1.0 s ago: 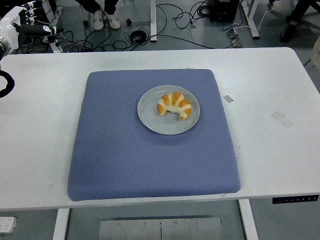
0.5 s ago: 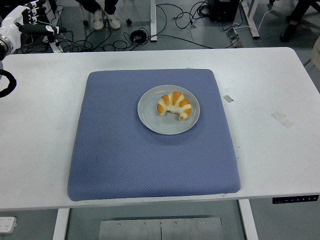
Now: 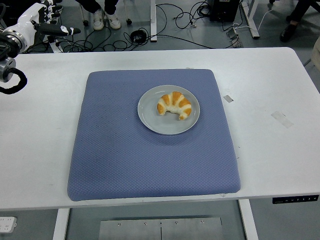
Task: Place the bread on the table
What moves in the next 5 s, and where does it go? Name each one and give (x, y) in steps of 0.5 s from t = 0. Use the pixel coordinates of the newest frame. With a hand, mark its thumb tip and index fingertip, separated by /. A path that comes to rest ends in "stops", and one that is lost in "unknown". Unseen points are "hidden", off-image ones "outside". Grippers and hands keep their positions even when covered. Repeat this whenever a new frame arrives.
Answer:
white and black robot hand: (81, 31)/(61, 1) (113, 42)/(101, 8) (135, 61)/(131, 25) (155, 81)/(159, 43) (166, 95)/(176, 58) (166, 104)/(178, 69) (169, 112)/(182, 77) (168, 113)/(182, 83) (167, 116)/(181, 91) (167, 114)/(180, 96) (167, 112)/(179, 97)

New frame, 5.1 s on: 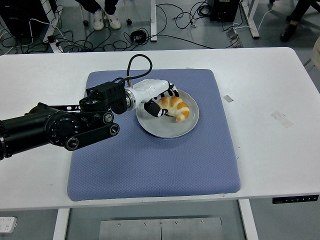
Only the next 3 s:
croissant bread: (174, 107) (171, 100) (161, 89) (141, 79) (125, 76) (119, 78) (110, 83)
white and black robot hand: (167, 111)/(178, 97) (166, 101)/(174, 92) (156, 91)/(160, 85) (136, 81)/(140, 75) (120, 78)/(124, 70) (114, 80)/(118, 73) (112, 86)/(118, 54)

